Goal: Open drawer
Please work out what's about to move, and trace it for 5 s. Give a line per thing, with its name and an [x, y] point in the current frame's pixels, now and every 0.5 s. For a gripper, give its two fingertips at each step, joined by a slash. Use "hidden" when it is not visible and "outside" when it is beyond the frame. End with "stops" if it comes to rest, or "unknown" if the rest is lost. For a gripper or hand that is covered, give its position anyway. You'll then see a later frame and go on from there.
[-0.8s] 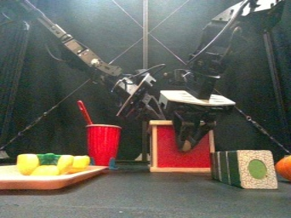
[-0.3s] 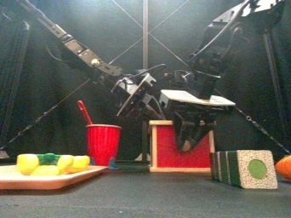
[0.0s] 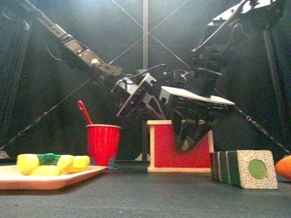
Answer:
left gripper: [164, 124]/[166, 123] [164, 124]/[166, 123] [164, 124]/[166, 123] [163, 124]/[165, 123] [162, 124]/[165, 122] [160, 123]/[162, 122] [158, 123]/[160, 122] [157, 122]/[159, 121] [155, 122]/[158, 120] [150, 116]/[153, 114] [148, 113]/[151, 111]
right gripper: [178, 149]/[190, 148] [182, 150]/[192, 149] [194, 150]/[203, 149] [206, 150]/[214, 149] [218, 149]/[225, 148] [220, 139]/[226, 138] [209, 115]/[214, 115] [195, 97]/[205, 99] [183, 91]/[199, 98] [177, 90]/[196, 98] [174, 96]/[193, 104]

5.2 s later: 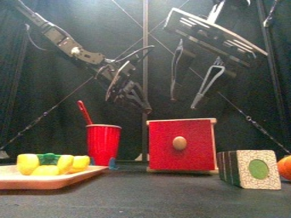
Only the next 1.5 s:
left gripper: [148, 113]/[151, 111] [156, 118]/[160, 116] [161, 123]/[165, 121] [161, 123]/[165, 122]
right gripper: [173, 101]/[192, 108] [172, 127]/[192, 132] [173, 140]/[193, 144] [173, 148]/[192, 151]

